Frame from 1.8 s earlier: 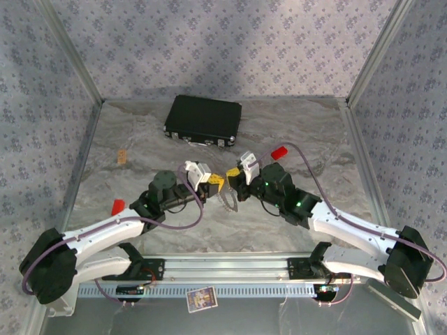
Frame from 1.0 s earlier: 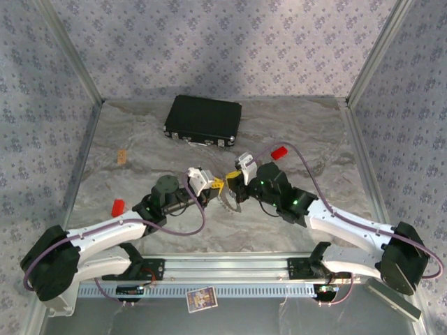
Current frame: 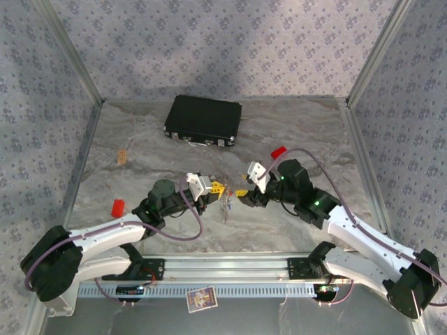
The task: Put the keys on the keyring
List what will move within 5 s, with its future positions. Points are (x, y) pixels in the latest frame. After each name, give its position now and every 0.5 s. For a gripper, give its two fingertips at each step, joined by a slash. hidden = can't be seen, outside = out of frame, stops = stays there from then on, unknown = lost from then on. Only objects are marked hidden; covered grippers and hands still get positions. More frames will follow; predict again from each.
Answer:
large metal keyring: (225, 204) (225, 206) (224, 208) (225, 210) (227, 210) (228, 211) (228, 212) (228, 214) (228, 212) (228, 216) (228, 216)
blue-headed key: (230, 204) (230, 204) (230, 204) (230, 205) (231, 206) (232, 207) (233, 209) (234, 211) stops
robot's left gripper: (224, 188)/(224, 188) (225, 189)/(225, 189) (225, 190)/(225, 190) (225, 190)/(225, 190) (225, 190)/(225, 190) (227, 194)/(227, 194) (227, 195)/(227, 195) (228, 195)/(228, 195) (226, 194)/(227, 196) (226, 199)/(226, 199) (224, 201)/(225, 201)
robot's right gripper: (236, 191)/(243, 178) (230, 198)/(233, 188) (230, 195)/(231, 192) (228, 198)/(228, 197) (232, 202)/(234, 191) (232, 194)/(234, 188) (230, 195)/(232, 189) (231, 197)/(233, 192) (230, 197)/(230, 197) (228, 200)/(228, 200) (233, 203)/(235, 197)

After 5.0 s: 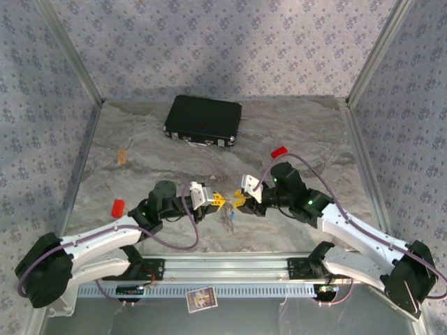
robot's right gripper: (233, 203)/(235, 197) (229, 200)/(230, 196) (229, 200)/(229, 200) (229, 203)/(229, 203) (227, 204)/(227, 204) (233, 210)/(235, 200) (230, 206)/(232, 198) (230, 203)/(230, 203) (229, 208)/(230, 202) (231, 201)/(232, 194) (227, 203)/(228, 197)

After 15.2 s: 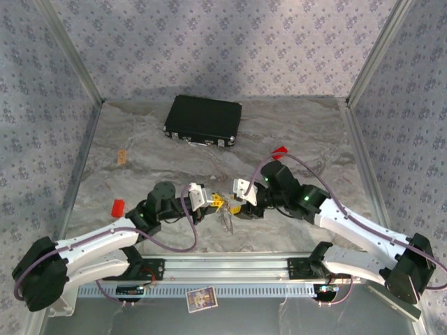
robot's right gripper: (231, 210)/(232, 199) (229, 206)/(231, 196) (229, 204)/(230, 201) (228, 205)/(228, 203) (230, 204)/(231, 195) (226, 204)/(227, 200) (227, 203)/(227, 203) (226, 205)/(226, 199) (224, 206)/(225, 199) (225, 203)/(225, 198) (226, 201)/(226, 201)

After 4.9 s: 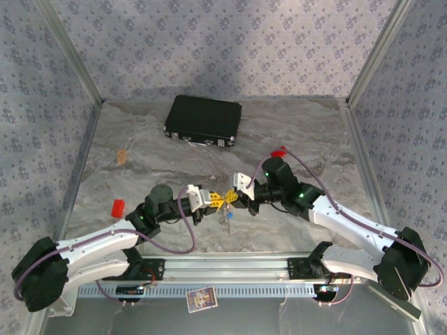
robot's right gripper: (226, 200)/(226, 200) (226, 201)/(226, 201) (229, 204)/(230, 194) (226, 202)/(227, 195) (225, 202)/(225, 201) (227, 200)/(227, 200) (233, 206)/(234, 196) (230, 205)/(231, 196) (225, 207)/(226, 198) (228, 201)/(228, 201) (230, 199)/(230, 199)

